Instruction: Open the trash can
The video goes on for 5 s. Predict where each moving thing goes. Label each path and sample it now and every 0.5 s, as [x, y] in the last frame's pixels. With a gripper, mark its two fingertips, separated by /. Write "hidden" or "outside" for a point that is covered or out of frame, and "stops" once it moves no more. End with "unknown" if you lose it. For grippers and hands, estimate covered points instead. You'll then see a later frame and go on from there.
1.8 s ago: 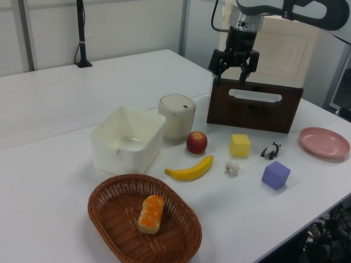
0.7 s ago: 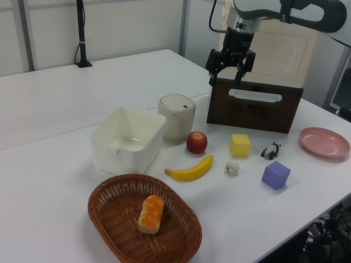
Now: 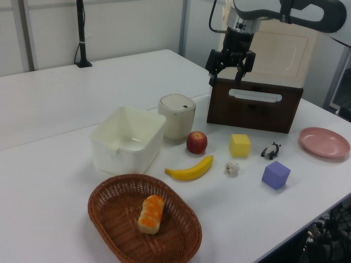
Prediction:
gripper: [236, 85]/[212, 85] [236, 85]/[212, 85] [236, 85]/[212, 85] [236, 85]/[212, 86] [236, 86]/[212, 87] [230, 90]/[217, 91] [224, 91]/[224, 91] [218, 84]/[217, 84] [204, 88]/[204, 88] [194, 84]/[194, 84] [189, 86]/[188, 86]

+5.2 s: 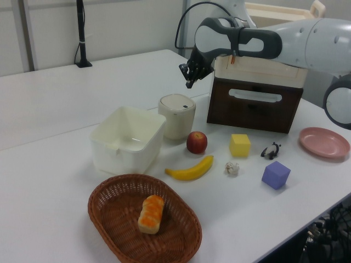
small cream trash can with lid: [177, 117] [177, 117] [177, 117] [177, 117] [177, 117] [177, 117] [177, 117] [177, 117] [177, 117] [177, 116] [176, 110]
gripper: [189, 87]/[188, 87] [189, 93]/[189, 93] [188, 95]/[188, 95] [188, 99]/[188, 99] [186, 104]/[186, 104] [186, 104]/[186, 104] [186, 105]/[186, 105] [186, 105]/[185, 105] [185, 105]/[185, 105] [184, 95]/[183, 95] [196, 84]/[191, 85]

